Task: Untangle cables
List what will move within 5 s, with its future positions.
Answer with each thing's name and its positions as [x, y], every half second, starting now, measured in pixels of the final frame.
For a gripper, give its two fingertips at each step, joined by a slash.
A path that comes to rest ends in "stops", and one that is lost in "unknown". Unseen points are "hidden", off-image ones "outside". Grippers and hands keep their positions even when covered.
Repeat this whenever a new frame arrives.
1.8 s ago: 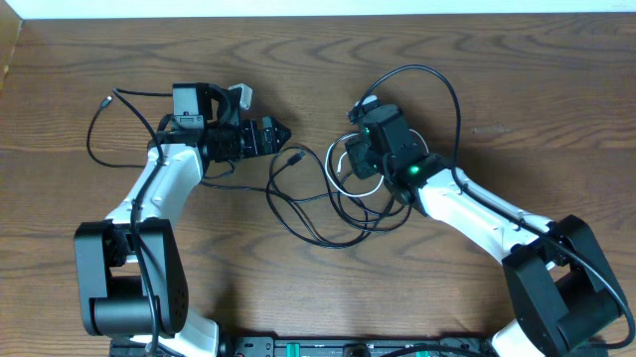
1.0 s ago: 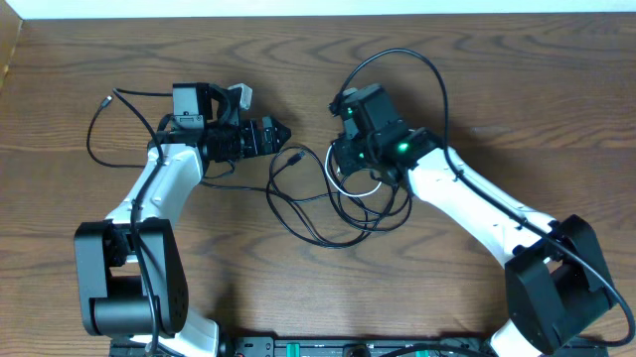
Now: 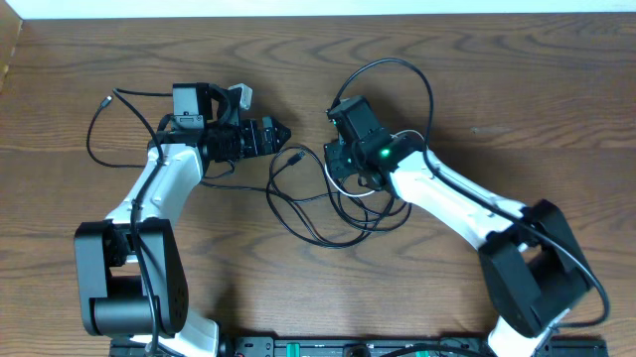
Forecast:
robot's right gripper: [333, 153]/[337, 152] [315, 165]/[321, 164] [313, 157]/[322, 155] [373, 135]/[390, 134] [407, 134]/[430, 136] [385, 117]/[410, 115] [368, 119]/[391, 115] [349, 146]/[371, 137] [337, 153]/[354, 143] [333, 191]/[348, 183] [329, 181]/[349, 169]

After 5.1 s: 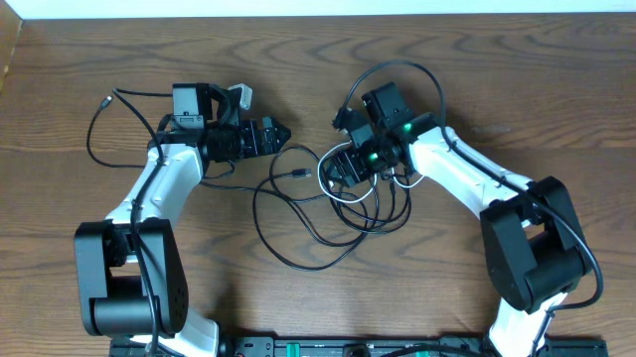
white cable: [367, 169] [367, 169] [367, 170] [365, 169] [366, 168] [378, 129] [397, 116] [425, 108] [467, 102] [405, 146] [388, 138]
robot's right gripper: [327, 175]/[347, 163] [341, 145]/[365, 130] [372, 148]/[382, 141] [363, 159]/[375, 150] [373, 158]/[373, 158] [378, 94]/[378, 94] [404, 66]/[404, 66] [484, 38]/[484, 38] [617, 16]/[617, 16] [522, 76]/[526, 76] [428, 123]/[446, 115]

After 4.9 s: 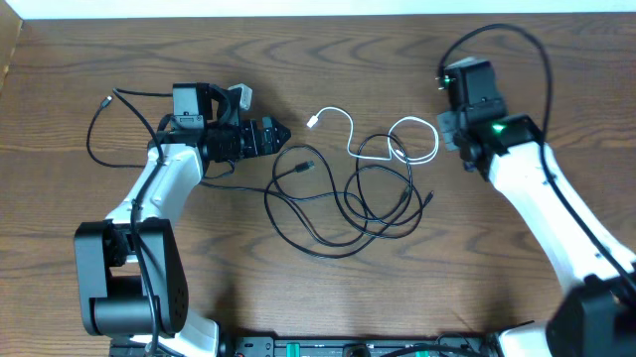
robot's right gripper: [460, 115]/[475, 110] [374, 143]/[387, 140] [365, 135]/[379, 132] [400, 131]/[415, 134] [371, 152]/[384, 153] [371, 164]/[376, 166] [379, 165]/[379, 165] [404, 94]/[404, 94] [429, 88]/[446, 91] [406, 126]/[422, 133] [391, 137]/[401, 146]

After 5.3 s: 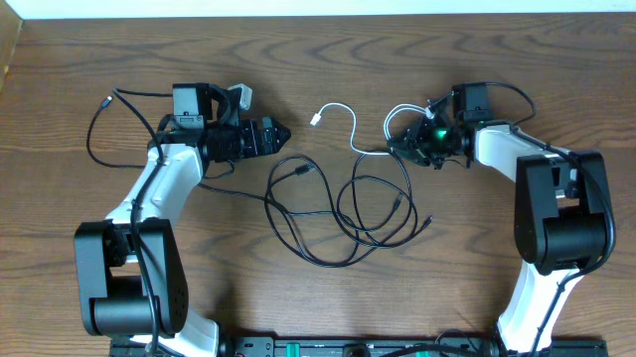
white cable: [386, 127] [386, 128] [385, 129] [394, 127] [410, 123] [427, 116] [445, 108] [591, 154] [614, 144] [618, 149] [615, 159]
robot's right gripper: [388, 143]/[394, 149] [385, 148]/[389, 155] [388, 151]/[388, 151] [394, 154]/[394, 154] [431, 117]/[431, 117] [450, 81]/[450, 81] [488, 76]/[488, 76] outside outside outside outside

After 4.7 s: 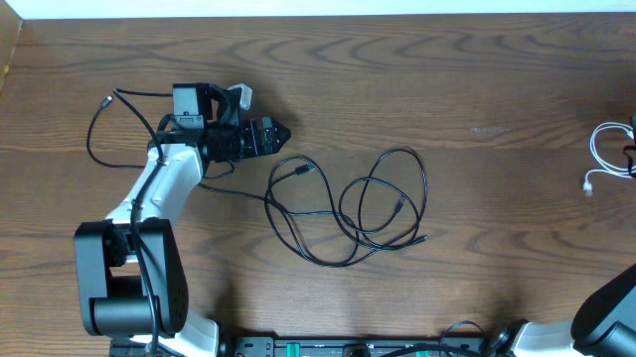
long black cable: [285, 195] [285, 195] [285, 195] [285, 195] [285, 195] [285, 195] [287, 196] [284, 171] stops
looped black cable: [337, 210] [337, 210] [337, 210] [337, 210] [337, 210] [337, 210] [338, 210] [341, 188] [343, 182] stops
robot's left gripper: [254, 139]/[288, 134] [254, 139]/[288, 134] [254, 139]/[288, 134] [254, 139]/[288, 134] [254, 139]/[288, 134] [254, 138]/[288, 133] [227, 152]/[263, 135] [221, 154]/[257, 135] [221, 154]/[256, 135] [250, 142]/[253, 140] [253, 145]/[271, 136]
robot's right gripper: outside [619, 166]/[619, 166] [483, 159]/[488, 165] [395, 122]/[415, 127] [308, 172]/[332, 167] [272, 205]/[282, 201] [286, 209]/[286, 209] [282, 140]/[282, 140] [275, 143]/[300, 133] [333, 130]/[334, 130] [334, 198]/[348, 195]

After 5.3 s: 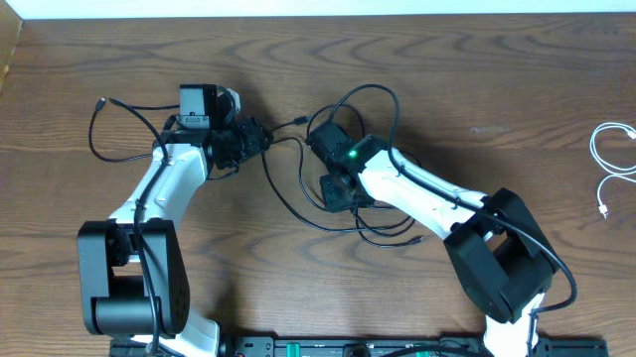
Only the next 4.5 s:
long black cable: [283, 167] [282, 165] [274, 155] [268, 147] [268, 147] [275, 138] [291, 117] [313, 119] [337, 126] [303, 143]
looped black cable: [344, 181] [342, 179] [332, 165] [323, 154] [323, 154] [322, 155] [319, 158] [322, 160] stops
robot's right gripper: [335, 201]/[350, 198] [339, 178]/[339, 178] [312, 137]/[328, 136] [307, 121]/[324, 121] [287, 141]/[295, 138] [291, 118]/[291, 118] [284, 69]/[284, 69] [333, 38]/[333, 38] [392, 47]/[392, 47] [329, 105]/[329, 105]

